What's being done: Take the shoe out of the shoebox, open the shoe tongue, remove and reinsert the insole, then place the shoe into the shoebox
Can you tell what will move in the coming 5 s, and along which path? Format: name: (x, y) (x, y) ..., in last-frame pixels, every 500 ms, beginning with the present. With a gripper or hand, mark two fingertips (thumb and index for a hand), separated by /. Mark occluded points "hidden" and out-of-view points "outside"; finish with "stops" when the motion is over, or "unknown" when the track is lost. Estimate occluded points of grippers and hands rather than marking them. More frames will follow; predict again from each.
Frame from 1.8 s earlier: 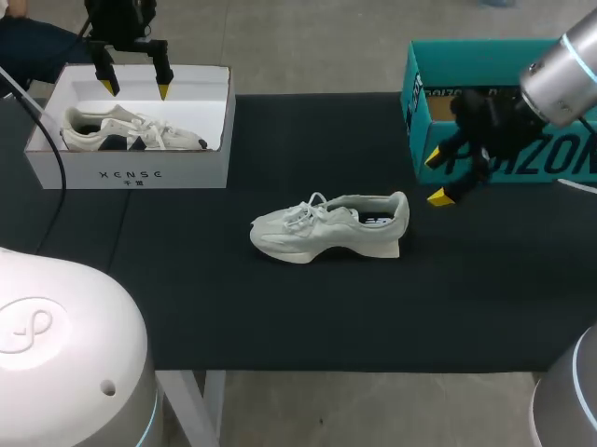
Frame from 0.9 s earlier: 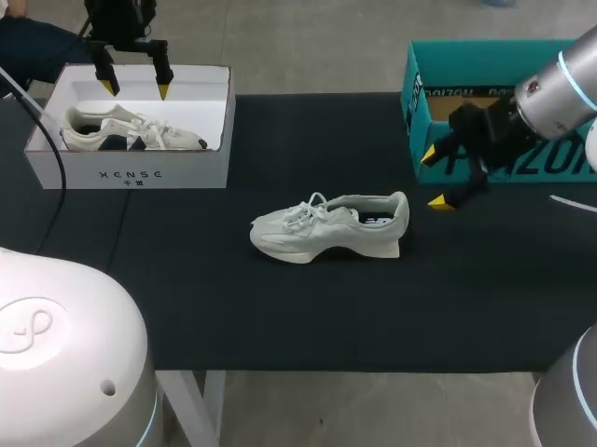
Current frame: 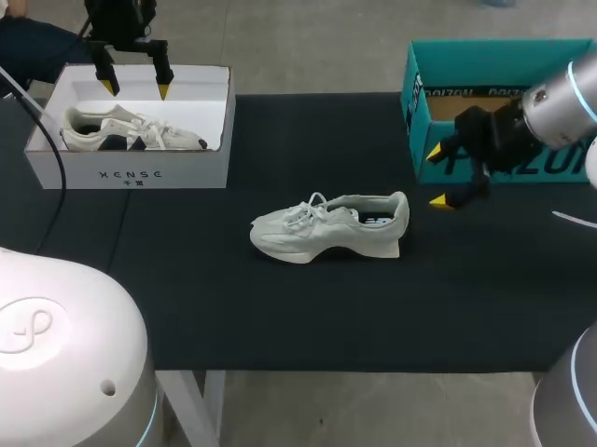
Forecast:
left gripper: (115, 96)/(163, 101) (115, 96)/(163, 101) (115, 96)/(163, 101) (115, 96)/(163, 101) (115, 96)/(163, 101) (115, 96)/(163, 101) (115, 96)/(163, 101) (119, 96)/(170, 100) (125, 96)/(177, 100) (143, 102)/(197, 106) (208, 136)/(260, 142)
right gripper: (426, 159)/(429, 203) (425, 183)/(426, 224) (411, 197)/(412, 237) (400, 199)/(400, 240) (392, 200)/(391, 242) (383, 202)/(382, 244) (379, 206)/(377, 244) stops

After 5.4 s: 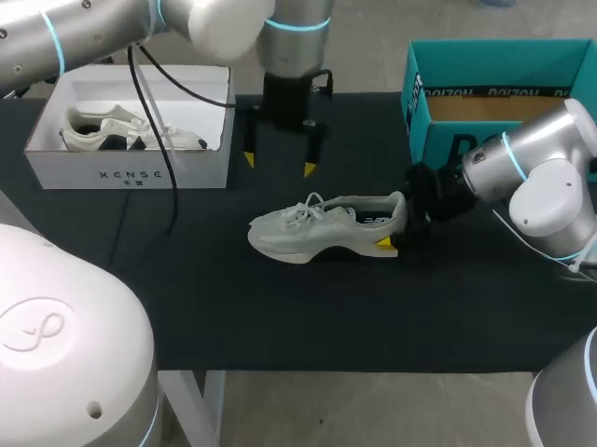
left gripper: (253, 168)/(305, 178) (264, 189)/(317, 197) (282, 193)/(333, 204) (301, 194)/(350, 207) (309, 197)/(356, 212) (311, 202)/(358, 220) (310, 204)/(356, 224) (298, 200)/(344, 215) (288, 197)/(339, 209) (314, 200)/(331, 205) (316, 199)/(322, 200)

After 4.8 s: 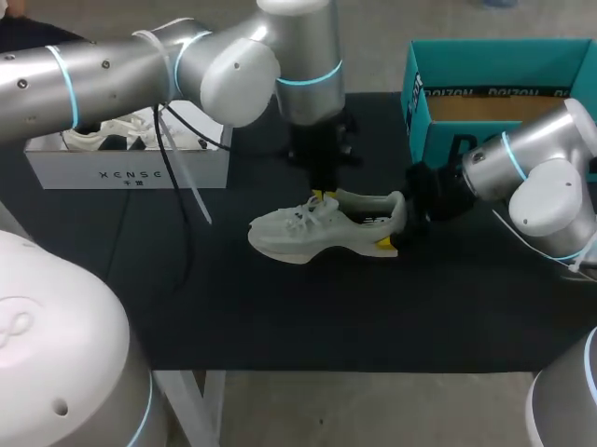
left gripper: (321, 201)/(327, 203) (308, 197)/(313, 197) (286, 204)/(292, 202) (275, 217)/(280, 215) (272, 223)/(282, 221) (268, 211)/(298, 210) (263, 195)/(302, 196) (264, 175)/(304, 185) (276, 155)/(306, 177) (305, 151)/(325, 174) (334, 148)/(345, 171)

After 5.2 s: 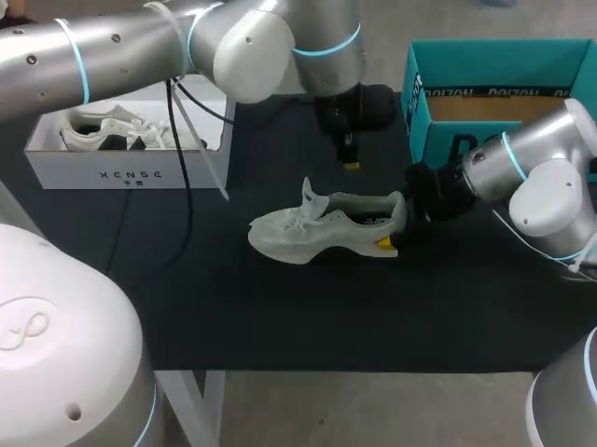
left gripper: (345, 146)/(353, 170) (356, 162)/(363, 185) (359, 174)/(365, 197) (356, 183)/(362, 206) (354, 194)/(359, 217) (346, 206)/(351, 228) (340, 216)/(344, 238) (336, 221)/(341, 243) (333, 222)/(337, 245) (335, 220)/(338, 242) (336, 221)/(338, 237)

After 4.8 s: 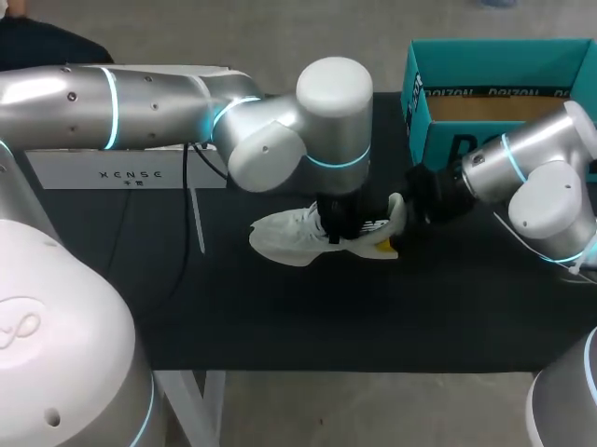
blue and black insole: (327, 235) (327, 233) (327, 232) (327, 227) (325, 223) (326, 219) (330, 213) (339, 205) (354, 193) (370, 184) (384, 177)
left gripper: (336, 220)/(339, 239) (336, 223)/(338, 234) (338, 224)/(339, 231) (334, 220)/(335, 226) (330, 214)/(331, 220) (329, 210)/(330, 215) (336, 202)/(336, 207) (346, 192)/(345, 198) (362, 178)/(359, 185) (374, 170)/(371, 178) (383, 166)/(380, 175)

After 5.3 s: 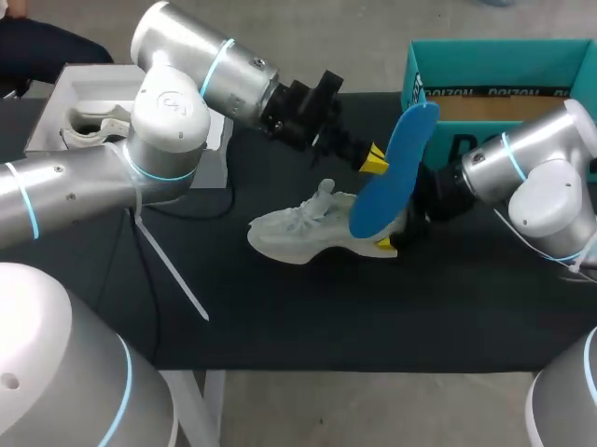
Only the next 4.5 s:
blue and black insole: (393, 173) (402, 183) (396, 201) (383, 211) (371, 221) (367, 223) stops
left gripper: (389, 164)/(385, 173) (393, 173)/(389, 185) (384, 189)/(381, 202) (371, 199)/(367, 212) (358, 209)/(354, 222) (354, 213)/(351, 225) stops
right gripper: (378, 208)/(375, 244) (378, 208)/(375, 244) (378, 208)/(375, 244) (378, 208)/(375, 244) (378, 208)/(375, 244) (378, 207)/(375, 244) (378, 203)/(375, 244) (381, 197)/(380, 240) (396, 190)/(396, 231) (401, 185)/(400, 224)
human hand: outside outside outside outside outside outside outside (87, 43)/(97, 44) (94, 57)/(103, 56) (90, 65)/(104, 63)

